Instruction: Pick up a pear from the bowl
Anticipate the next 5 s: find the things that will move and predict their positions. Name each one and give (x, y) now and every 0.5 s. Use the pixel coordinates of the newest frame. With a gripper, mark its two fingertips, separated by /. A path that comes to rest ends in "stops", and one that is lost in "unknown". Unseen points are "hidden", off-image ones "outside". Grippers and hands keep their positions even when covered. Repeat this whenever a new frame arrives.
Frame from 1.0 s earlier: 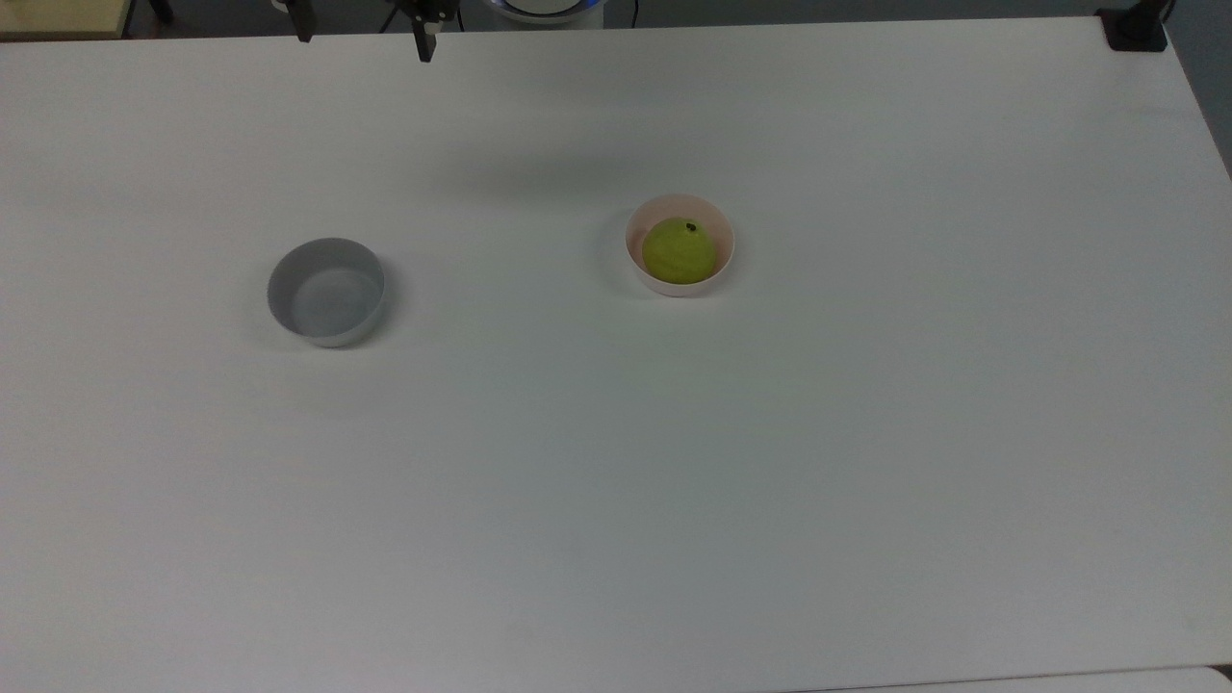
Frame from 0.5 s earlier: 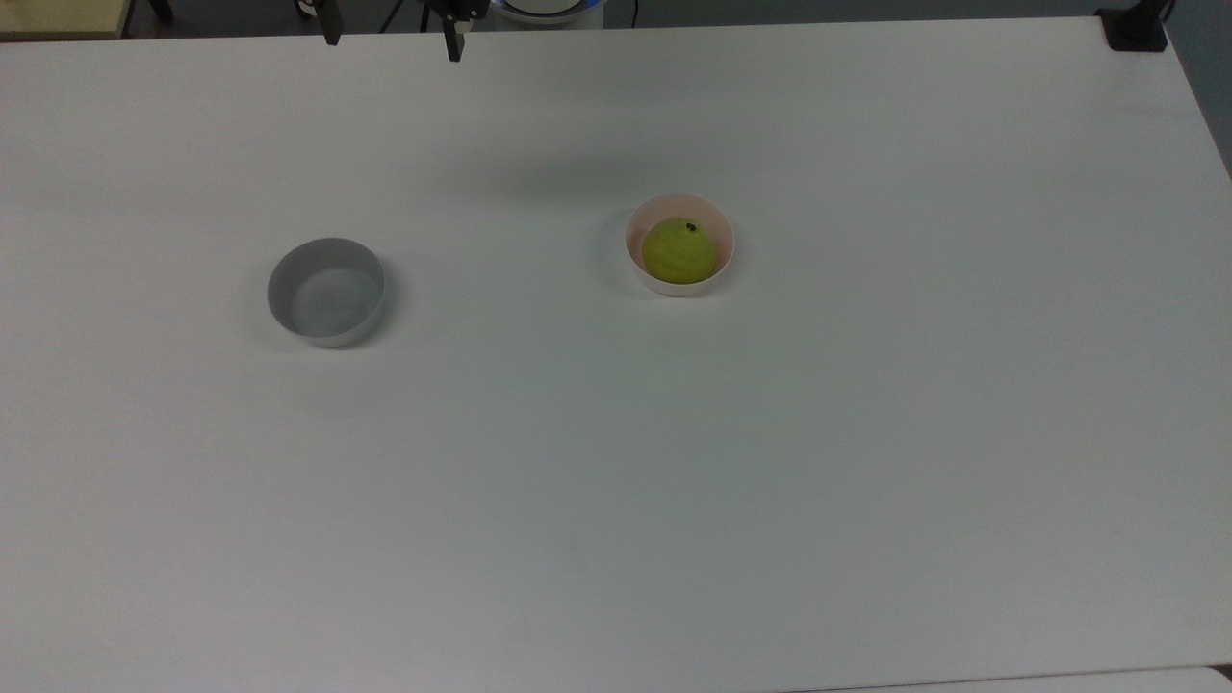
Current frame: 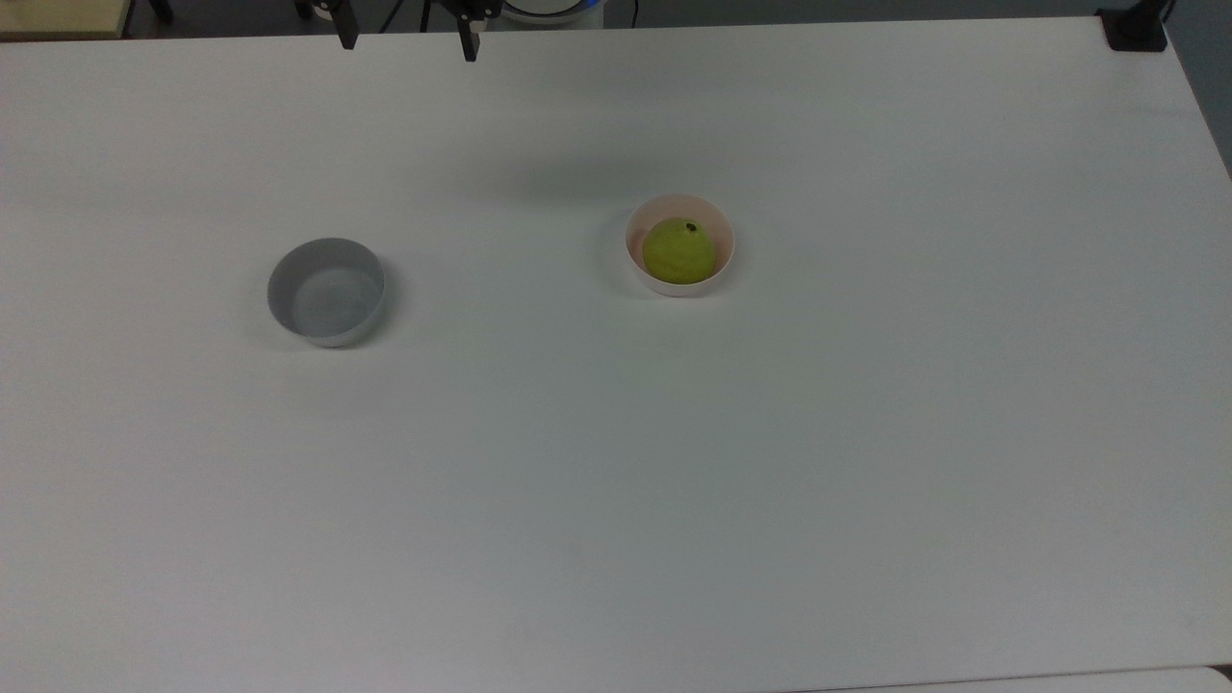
green pear: (680, 250) (680, 250) (680, 250) (680, 250) (680, 250) (680, 250) (680, 250) (685, 250) (689, 235) (636, 171) (461, 181)
gripper: (359, 41)/(468, 52) (501, 99)/(609, 90) (666, 142)/(763, 117) (673, 177)/(758, 146) (661, 230)/(733, 201) (659, 246)/(723, 215) (655, 249)/(711, 219) (657, 258)/(702, 232) (661, 239)/(710, 213) (600, 173)/(659, 147) (415, 167)/(482, 151)

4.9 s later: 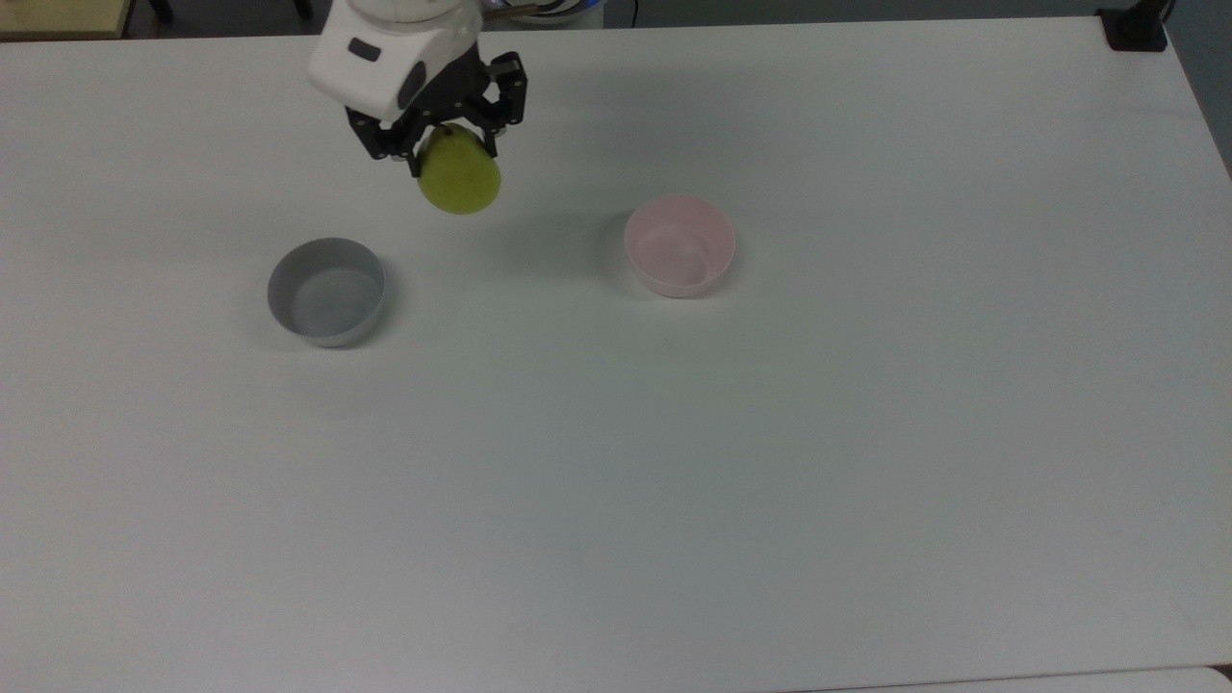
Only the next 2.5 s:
green pear: (458, 169) (478, 252) (500, 289) stops
gripper: (426, 165)/(493, 148) (439, 245)/(500, 228) (464, 282)/(521, 265) (465, 287)/(521, 270) (410, 258)/(499, 242) (370, 122)/(473, 128)

